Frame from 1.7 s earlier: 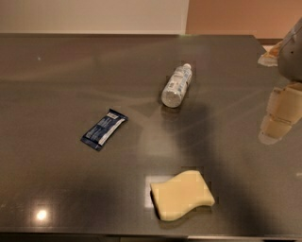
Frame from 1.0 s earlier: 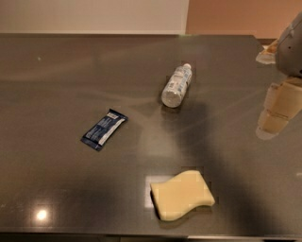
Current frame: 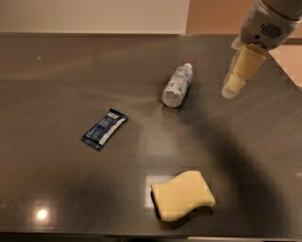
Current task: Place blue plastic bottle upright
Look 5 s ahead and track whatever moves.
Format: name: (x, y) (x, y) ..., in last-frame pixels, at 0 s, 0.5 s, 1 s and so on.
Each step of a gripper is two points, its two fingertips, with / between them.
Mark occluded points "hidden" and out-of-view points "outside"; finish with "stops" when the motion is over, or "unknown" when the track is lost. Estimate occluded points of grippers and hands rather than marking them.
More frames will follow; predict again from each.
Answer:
robot gripper: (227, 95)/(235, 46) (208, 87)/(223, 46) (188, 78)/(212, 47) (176, 76)/(214, 52) (169, 74)/(215, 56) (164, 73)/(216, 57) (163, 71)/(216, 59) (160, 68)/(214, 63) (157, 69)/(212, 69) (156, 70)/(210, 75) (154, 71)/(209, 80)

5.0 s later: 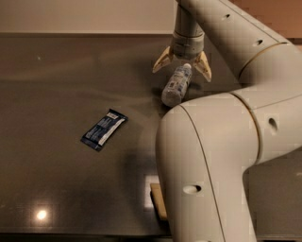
clear plastic bottle with blue label: (177, 86) (177, 86) (176, 83) (172, 77) (171, 69) (170, 59) (169, 50) (165, 44) (161, 43) (158, 44) (157, 49)
robot gripper: (154, 71)/(209, 80) (165, 77)/(197, 85) (168, 78)/(190, 84) (163, 71)/(185, 74) (160, 64)/(182, 65) (159, 58)/(179, 55) (157, 51)/(176, 45) (152, 44)/(167, 38) (147, 43)/(162, 36) (145, 44)/(158, 37) (145, 50)/(157, 42)

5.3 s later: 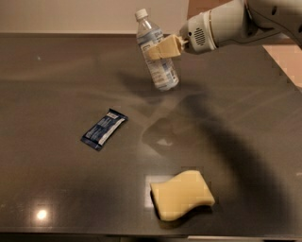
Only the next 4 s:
clear plastic bottle with blue label: (157, 53) (157, 59) (158, 65) (157, 68) (157, 72) (157, 75) (159, 75) (161, 76) (162, 78)
robot gripper: (146, 55)/(157, 47) (148, 64)/(159, 53) (150, 70)/(160, 58) (151, 74)/(160, 61) (152, 77)/(160, 64) (153, 80)/(161, 67) (156, 81)/(163, 68) (159, 84)/(166, 70) (161, 85)/(168, 71)

